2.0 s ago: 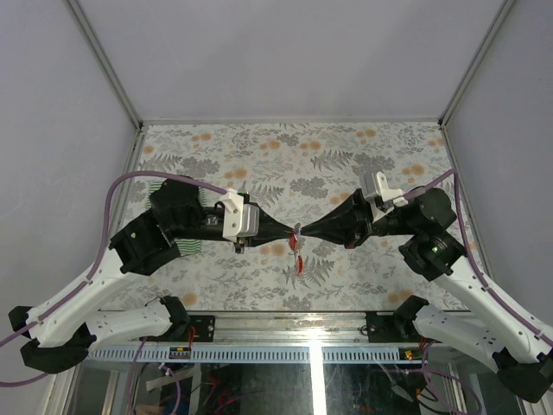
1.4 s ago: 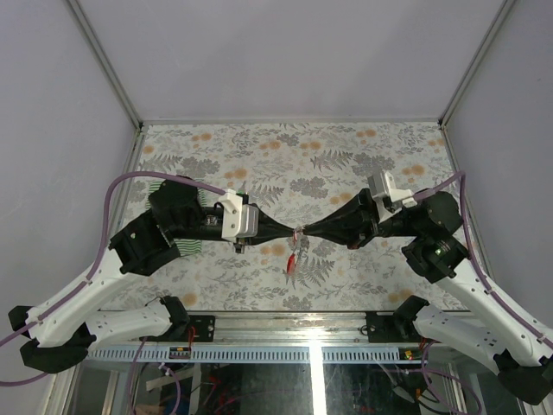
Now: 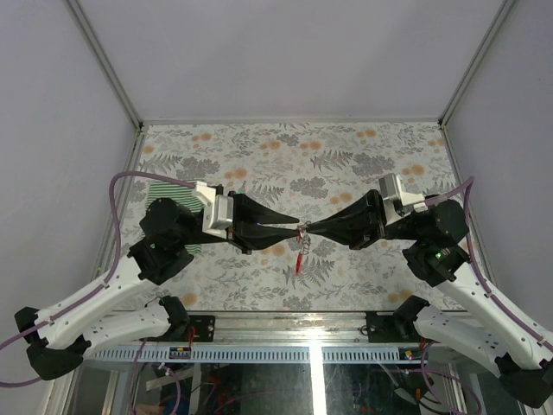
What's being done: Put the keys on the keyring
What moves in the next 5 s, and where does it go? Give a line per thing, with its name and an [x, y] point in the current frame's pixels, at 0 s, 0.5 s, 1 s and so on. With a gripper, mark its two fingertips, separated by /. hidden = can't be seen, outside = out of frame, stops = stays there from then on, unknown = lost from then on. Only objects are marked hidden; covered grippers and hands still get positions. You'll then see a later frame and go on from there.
metal keyring with red handle: [302, 249] [302, 250] [303, 249] [304, 246] [302, 243] [288, 250] [287, 249] [286, 248] [287, 249] [294, 252] [298, 254]
key with red tag: [299, 237] [299, 238] [301, 237] [302, 235] [289, 231] [276, 235] [276, 236] [276, 236] [277, 237] [286, 236] [290, 239]
robot's left gripper: [301, 223]/[301, 231] [305, 225]/[305, 229] [306, 229]/[306, 229] [302, 222]/[302, 223] [299, 224]/[299, 224] [287, 230]/[287, 230] [287, 232]/[287, 232] [287, 232]/[287, 232] [287, 232]/[287, 232] [284, 233]/[284, 240] [289, 229]/[290, 238]
robot's right gripper: [308, 227]/[308, 227] [308, 227]/[308, 227] [308, 227]/[308, 227] [312, 232]/[312, 221] [311, 227]/[312, 215] [301, 232]/[301, 221] [293, 232]/[293, 221] [290, 232]/[290, 224] [288, 230]/[288, 230] [294, 230]/[294, 230] [298, 232]/[298, 232]

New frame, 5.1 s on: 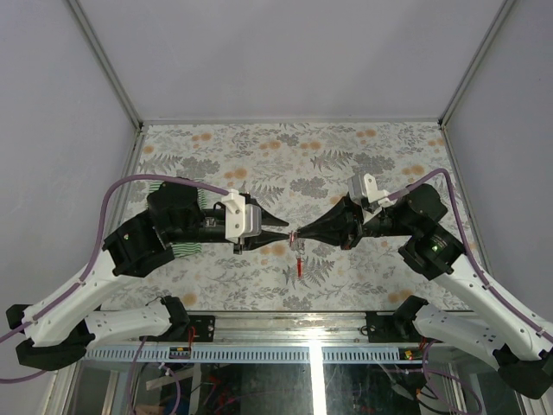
key with red tag: [291, 239] [293, 241] [295, 240] [295, 242] [296, 240] [299, 239] [302, 237] [305, 234] [304, 238] stops
robot's left gripper: [291, 228]/[291, 237] [295, 230]/[295, 238] [297, 235]/[297, 236] [297, 236]/[297, 236] [298, 234]/[298, 234] [301, 234]/[301, 234] [305, 234]/[305, 236] [298, 232]/[298, 239] [304, 228]/[304, 235] [307, 225]/[307, 233] [309, 226]/[309, 234]
robot's right gripper: [298, 232]/[298, 232] [298, 234]/[298, 234] [300, 233]/[300, 233] [303, 233]/[303, 233] [304, 229]/[304, 229] [306, 227]/[306, 227] [309, 221]/[309, 221] [313, 220]/[313, 220] [312, 225]/[312, 225] stops

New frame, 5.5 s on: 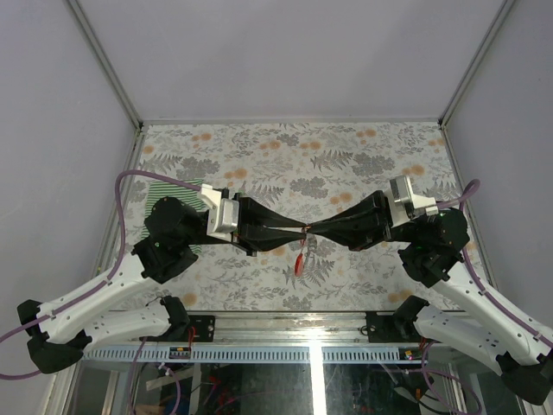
metal keyring with red handle: [304, 252] [306, 252] [308, 250] [305, 246] [300, 242] [294, 249] [294, 249] [292, 250] [294, 251] [299, 254] [304, 253]
key with red tag: [302, 240] [303, 241] [305, 241] [303, 235] [297, 231] [289, 238] [289, 238] [289, 238] [292, 239] [296, 242] [299, 241]
robot's left gripper: [308, 227]/[308, 234] [309, 227]/[309, 233] [310, 230]/[310, 231] [308, 228]/[308, 228] [305, 218]/[305, 218] [293, 231]/[293, 231] [292, 231]/[292, 231] [292, 231]/[292, 231] [293, 231]/[293, 232] [288, 232]/[288, 240] [297, 228]/[298, 235]
robot's right gripper: [309, 227]/[309, 227] [309, 227]/[309, 227] [310, 227]/[310, 227] [311, 230]/[310, 222] [317, 227]/[317, 216] [304, 229]/[305, 218] [297, 232]/[297, 222] [294, 232]/[294, 225] [293, 228]/[293, 228] [300, 229]/[300, 229] [307, 228]/[307, 228]

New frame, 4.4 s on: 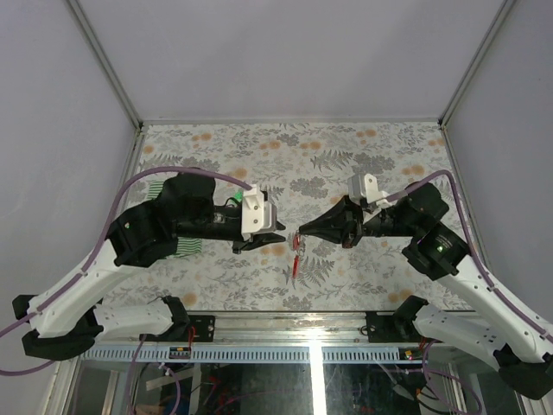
metal keyring with red handle: [298, 253] [303, 253] [305, 250] [308, 248] [314, 251] [312, 254] [309, 252] [310, 251] [307, 260] stops
key with red tag: [296, 242] [298, 241] [300, 239] [300, 240] [302, 243] [299, 243] [298, 243] [300, 245] [298, 251] stops
robot's left gripper: [287, 232]/[287, 239] [297, 229]/[297, 236] [299, 226]/[300, 231] [305, 226]/[305, 230] [308, 227]/[308, 231] [310, 228]/[310, 228] [306, 231]/[306, 231] [305, 237]/[305, 237] [304, 243]/[304, 243] stops
robot's right gripper: [300, 229]/[300, 229] [305, 228]/[305, 228] [305, 223]/[305, 223] [307, 222]/[307, 222] [307, 222]/[307, 222] [309, 225]/[309, 223] [310, 229]/[310, 222] [316, 232]/[317, 221] [314, 239]/[315, 226] [308, 242]/[309, 226] [308, 246]/[308, 230]

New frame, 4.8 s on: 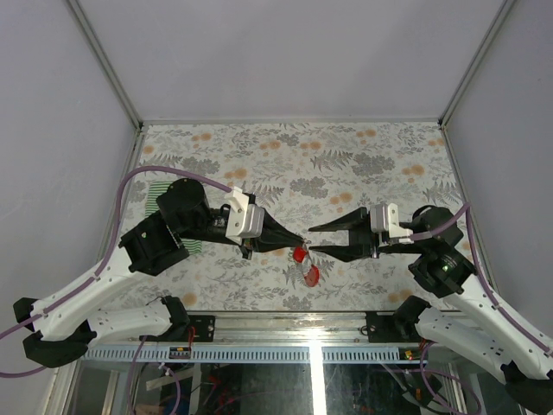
metal keyring with red handle: [308, 264] [307, 262] [311, 266] [315, 254] [317, 244] [318, 228] [315, 227] [313, 231] [308, 232] [294, 221] [287, 208]
key with red tag: [299, 254] [299, 253] [302, 251] [305, 249] [304, 237] [305, 226] [305, 230] [305, 231] [303, 230] [288, 225] hidden
robot's left gripper: [305, 244]/[305, 244] [305, 243]/[305, 243] [307, 242]/[307, 242] [309, 238]/[309, 241] [310, 226]/[310, 235] [318, 213]/[321, 232] [321, 207]/[325, 225] [327, 214]/[327, 215] [324, 216]/[324, 217] [305, 208]/[305, 209] [295, 198]/[296, 199]
robot's right gripper: [308, 246]/[308, 230] [307, 243]/[306, 229] [307, 235]/[307, 235] [317, 224]/[317, 224] [322, 214]/[322, 214] [326, 212]/[326, 212] [326, 212]/[326, 212] [327, 213]/[327, 213] [327, 216]/[329, 209] [328, 198]/[335, 188] [322, 193]/[334, 185]

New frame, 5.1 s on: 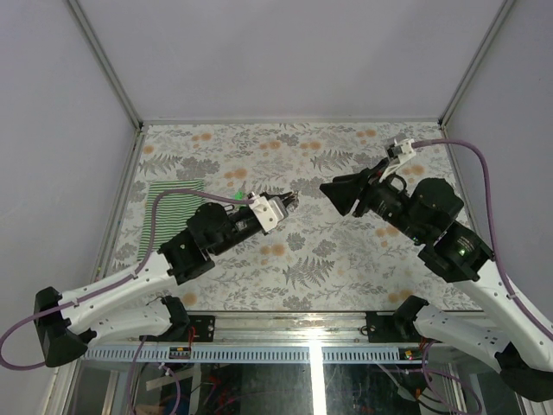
metal keyring with red handle: [286, 205] [286, 196] [288, 195] [287, 195] [287, 195] [290, 199] [297, 208] [291, 214] [307, 226] [309, 236] [313, 242]
key with red tag: hidden hidden hidden hidden hidden hidden [289, 207] [286, 212] [304, 232] [302, 239] [309, 244]
robot's left gripper: [295, 196]/[295, 197] [294, 182]/[294, 182] [294, 180]/[295, 181] [294, 180]/[295, 181] [295, 181]/[295, 181] [294, 180]/[295, 181] [288, 180]/[295, 189] [283, 187]/[290, 199] [297, 207]/[301, 218] [306, 216]/[308, 225] [309, 219]/[310, 225]
robot's right gripper: [322, 185]/[334, 179] [305, 176]/[314, 177] [299, 179]/[307, 182] [296, 178]/[303, 180] [295, 179]/[300, 181] [296, 178]/[296, 178] [299, 176]/[299, 176] [301, 188]/[301, 188] [314, 204]/[314, 204] [312, 213]/[312, 213] [310, 218]/[310, 218]

